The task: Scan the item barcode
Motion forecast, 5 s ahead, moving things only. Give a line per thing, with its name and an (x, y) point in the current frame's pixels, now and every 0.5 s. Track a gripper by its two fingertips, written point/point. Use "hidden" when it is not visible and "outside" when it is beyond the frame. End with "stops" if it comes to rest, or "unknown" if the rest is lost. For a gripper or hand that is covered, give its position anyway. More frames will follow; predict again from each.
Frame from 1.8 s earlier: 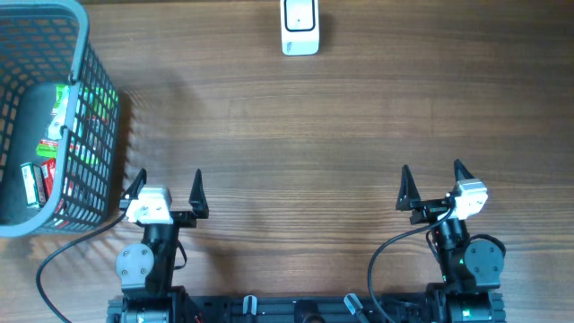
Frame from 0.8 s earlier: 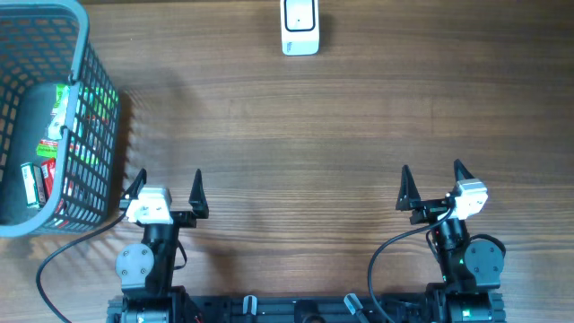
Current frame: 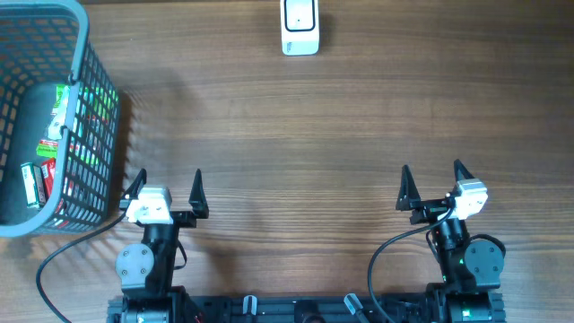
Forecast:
robot's left gripper: (147, 170)/(196, 171) (147, 170)/(196, 171) (147, 170)/(196, 171) (147, 170)/(196, 171) (147, 170)/(196, 171) (147, 170)/(195, 170) (156, 183)/(200, 179) (115, 140)/(172, 131) (27, 51)/(92, 26) outside (2, 110)/(47, 92)

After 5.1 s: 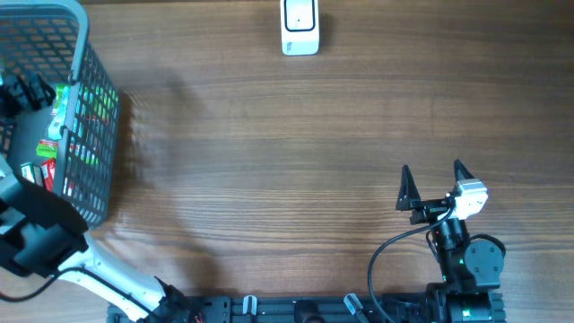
green snack bag: (76, 125) (76, 125) (76, 125) (76, 125) (76, 125) (76, 125) (75, 124) (69, 118) hidden (146, 49) (228, 92)
light teal packet: (64, 115) (64, 115) (63, 114) (61, 113) (61, 113) (61, 113) (60, 112) (57, 104) hidden (133, 27) (220, 70)
robot's left gripper: (10, 108)/(53, 94) (40, 110)/(79, 103) (55, 116)/(91, 108) (52, 111)/(88, 104) (42, 99)/(80, 94) (52, 112)/(89, 108) (62, 118)/(83, 115) (65, 106)/(67, 106) outside outside (288, 84)/(291, 83)

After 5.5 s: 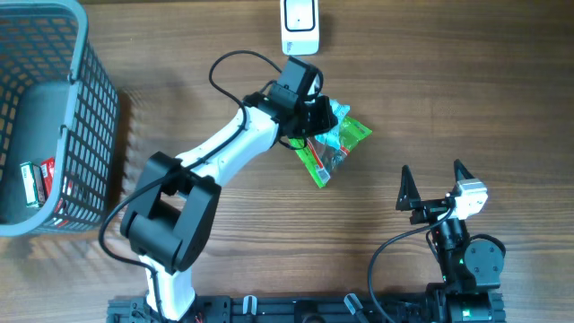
light teal packet: (330, 124) (325, 136) (322, 142) (319, 138) (332, 146) stops
robot's left gripper: (331, 122)/(334, 121) (314, 140)/(351, 142) (306, 141)/(343, 149) (295, 125)/(333, 137) (319, 138)/(338, 146) (312, 131)/(348, 148) (328, 117)/(328, 117) (329, 148)/(345, 153) (336, 130)/(336, 130) (335, 154)/(335, 154) (316, 121)/(324, 123)

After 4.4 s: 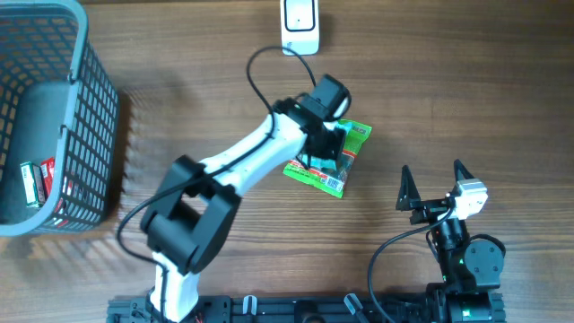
green snack bag: (328, 155) (329, 156) (329, 156) (340, 158) (352, 159) stops
light teal packet: (325, 144) (328, 145) (328, 145) (339, 148) (349, 151) stops
robot's left gripper: (332, 151)/(332, 151) (328, 132)/(338, 135) (277, 133)/(282, 133) (307, 159)/(312, 160) (303, 158)/(313, 160) (147, 45)/(189, 30) outside/(10, 98) (22, 183)/(56, 146) (36, 185)/(76, 158) (21, 182)/(67, 162) (20, 193)/(64, 174)

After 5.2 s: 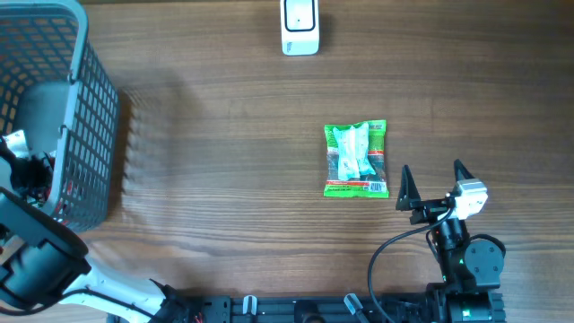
small green and white box: (32, 185) (32, 185) (30, 177) hidden hidden hidden (259, 160) stops
long red stick sachet: (56, 190) (55, 188) (53, 182) hidden (43, 56) (145, 108) (272, 173) stops
small red and white pack: (66, 196) (65, 196) (63, 194) (11, 142) (50, 95) (160, 125) (281, 174) (285, 174) stops
robot's left gripper: (26, 194)/(69, 176) (37, 194)/(70, 178) (50, 179)/(59, 174) outside/(0, 117) outside (182, 104)/(194, 103) (255, 162)/(285, 162) (213, 107)/(258, 102) (106, 94)/(156, 73) (100, 98)/(149, 75) (100, 98)/(149, 75)

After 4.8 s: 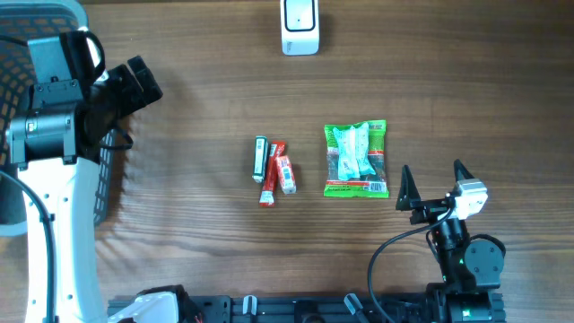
robot's right gripper: (403, 169)/(451, 162) (403, 169)/(451, 162) (401, 169)/(445, 163) (423, 150)/(476, 147) (397, 135)/(432, 141) (346, 168)/(378, 166) (337, 164)/(366, 161) (365, 149)/(382, 149) (352, 157)/(353, 156) (357, 163)/(360, 163) (354, 155)/(355, 155)

